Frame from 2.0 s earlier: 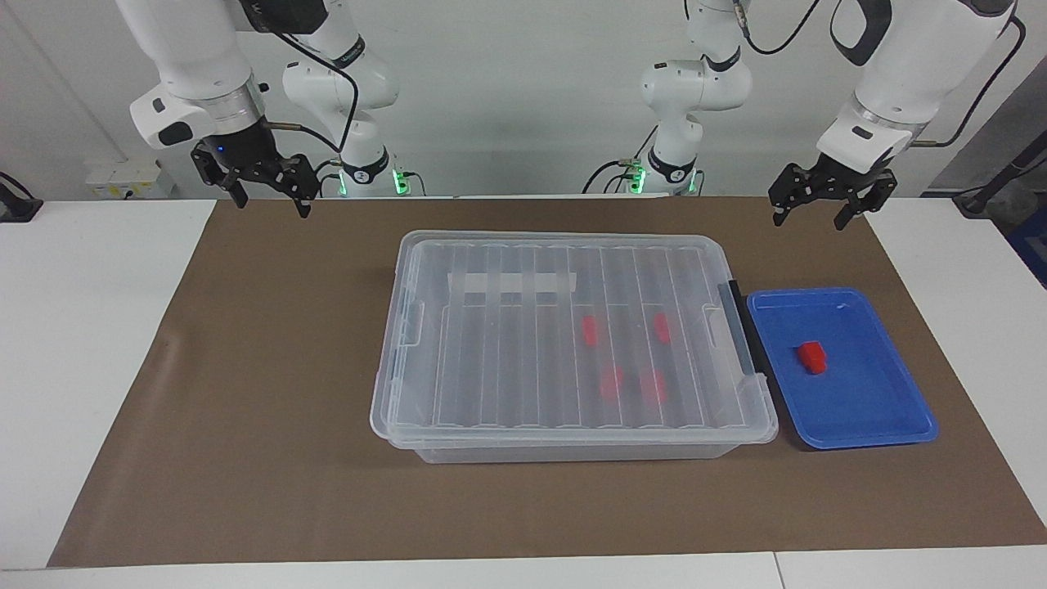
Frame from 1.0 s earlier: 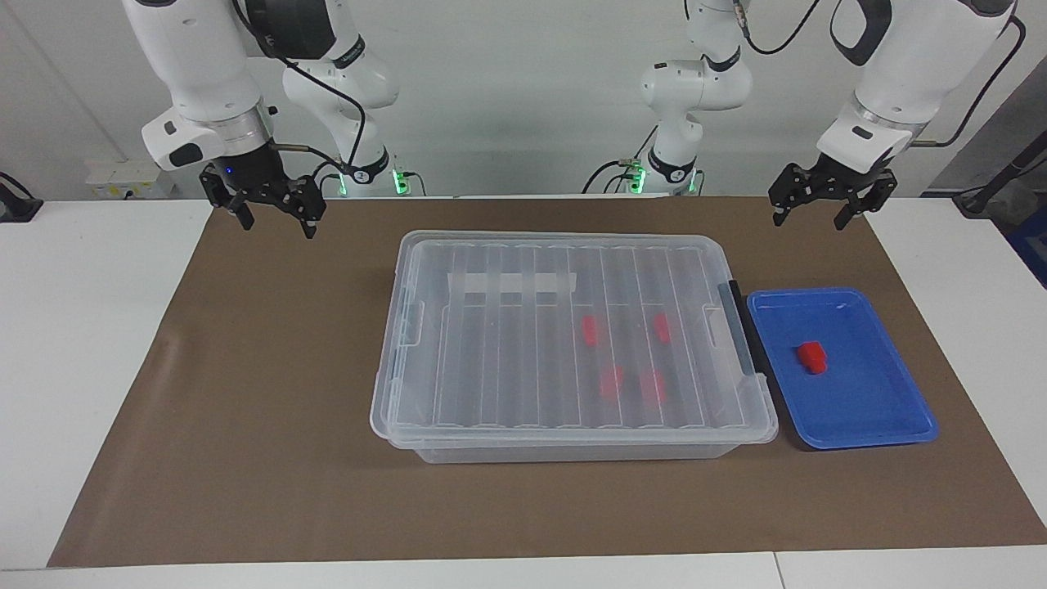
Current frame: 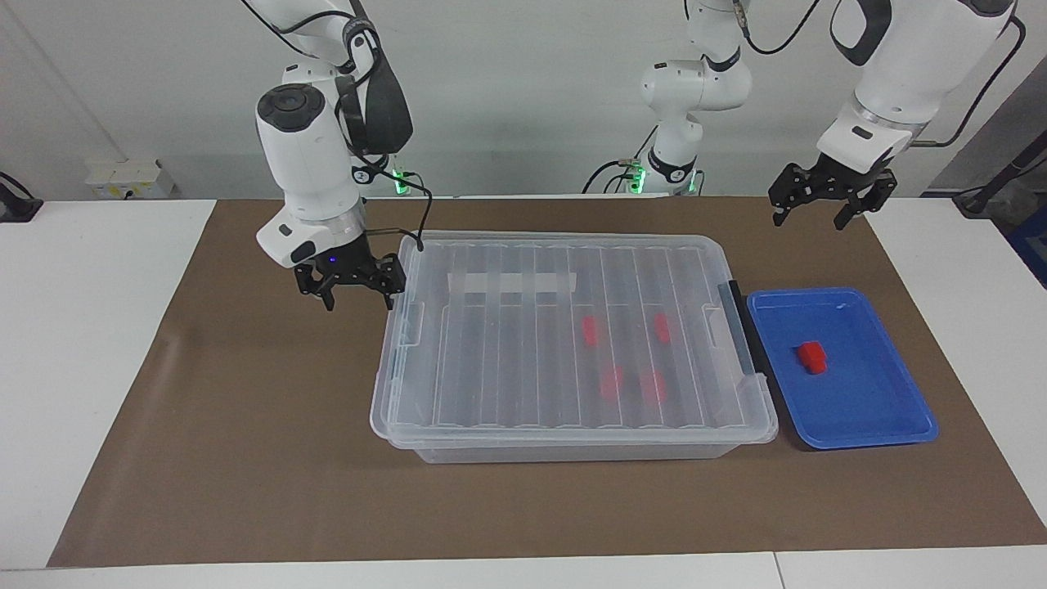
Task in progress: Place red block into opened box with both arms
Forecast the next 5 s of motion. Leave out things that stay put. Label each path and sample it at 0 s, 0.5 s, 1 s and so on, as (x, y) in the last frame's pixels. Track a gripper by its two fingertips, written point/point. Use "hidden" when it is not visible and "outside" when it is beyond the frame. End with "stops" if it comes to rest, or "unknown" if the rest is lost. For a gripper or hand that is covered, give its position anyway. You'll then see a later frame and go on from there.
clear plastic lid: (568, 330) (568, 330) (563, 330) (534, 330) (498, 330) (458, 330) (431, 330) stops
robot's left gripper: (782, 221)/(839, 224) (782, 221)/(839, 224) (784, 220)/(840, 223) (785, 220)/(841, 223) (804, 220)/(859, 220) (818, 230)/(872, 227) (815, 257)/(866, 252) (826, 301)/(872, 294) (812, 329)/(855, 322) (802, 355)/(844, 348) (801, 358)/(844, 354)
robot's right gripper: (333, 306)/(387, 306) (349, 323)/(402, 322) (343, 324)/(396, 323) (311, 331)/(366, 327) (275, 336)/(331, 329) (233, 338)/(290, 326) (209, 339)/(266, 323) (204, 338)/(261, 323) (204, 337)/(261, 322) (219, 301)/(277, 294) (256, 263)/(314, 264)

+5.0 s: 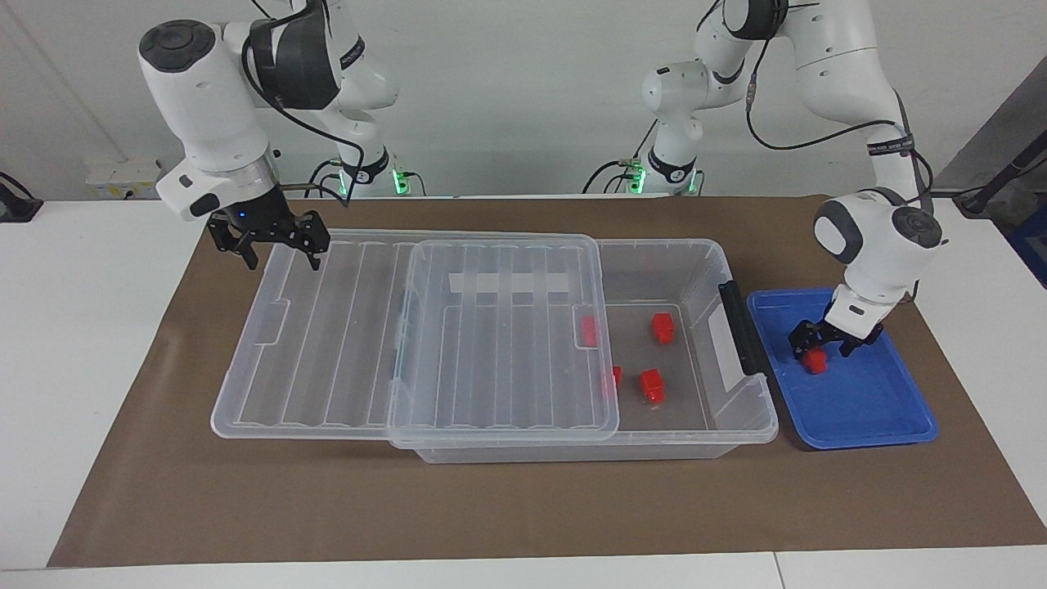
red block: (811, 357) (812, 357) (818, 357) (845, 333) (814, 298) (743, 276) (691, 285) (667, 310) (652, 329) (644, 343) (641, 349)
robot's left gripper: (801, 358)/(844, 355) (799, 358)/(839, 355) (806, 359)/(822, 358) (835, 330)/(852, 329) (801, 294)/(817, 291) (724, 270)/(740, 264) (670, 285)/(686, 280) (647, 317)/(662, 312) (639, 328)/(653, 324) (632, 347)/(647, 343) (631, 352)/(646, 348)
robot's right gripper: (256, 266)/(314, 266) (240, 220)/(301, 226) (236, 211)/(297, 217) (238, 208)/(298, 214) (240, 207)/(300, 213) (241, 205)/(301, 211) (239, 202)/(298, 208) (239, 202)/(299, 208) (239, 202)/(299, 208) (240, 202)/(299, 208) (228, 216)/(286, 223)

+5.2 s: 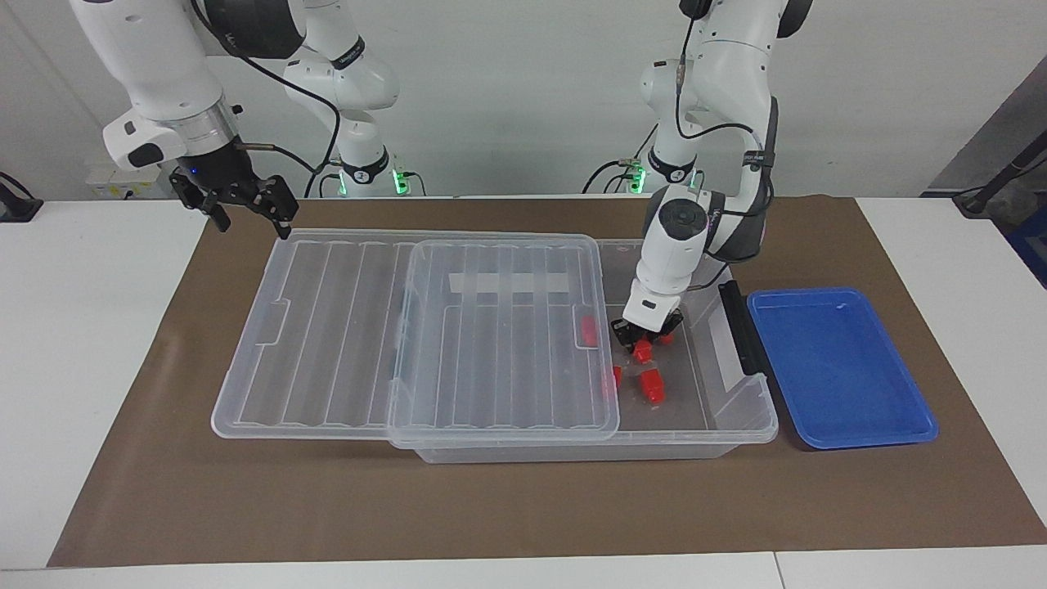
clear plastic lid: (427, 330) (427, 330) (427, 330) (427, 330) (427, 330) (436, 330) (461, 330) (491, 330) (528, 330) (551, 330) (558, 330)
robot's left gripper: (632, 351)/(646, 348) (627, 351)/(651, 346) (622, 351)/(656, 343) (621, 349)/(655, 339) (631, 337)/(666, 326) (662, 313)/(704, 295) (750, 295)/(799, 283) (828, 274)/(882, 275) (829, 274)/(883, 277) (828, 243)/(889, 248) (802, 226)/(865, 234)
robot's right gripper: (228, 227)/(284, 234) (231, 269)/(246, 271) (227, 313)/(227, 313) (229, 334)/(230, 335) (232, 335)/(232, 335) (238, 335)/(239, 335) (270, 337)/(270, 337) (303, 336)/(303, 336) (346, 329)/(346, 329) (369, 323)/(370, 323) (380, 320)/(380, 320)

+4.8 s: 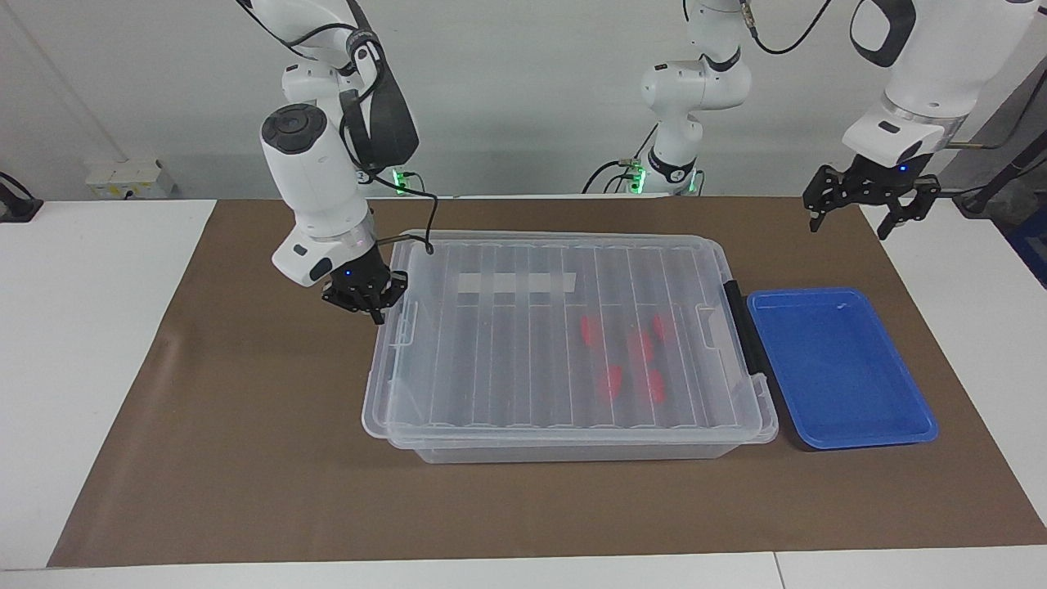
robot's left gripper: (820, 227)/(883, 233) (792, 223)/(855, 232) (784, 218)/(845, 228) (784, 211)/(845, 222) stops
robot's right gripper: (379, 320)/(380, 320) (379, 320)/(380, 320) (366, 323)/(367, 323) (367, 325)/(367, 325) (376, 323)/(377, 323) (385, 321)/(386, 321) (365, 316)/(366, 316) (315, 289)/(336, 290) (252, 240)/(308, 248) (238, 224)/(296, 234) (243, 215)/(300, 226)

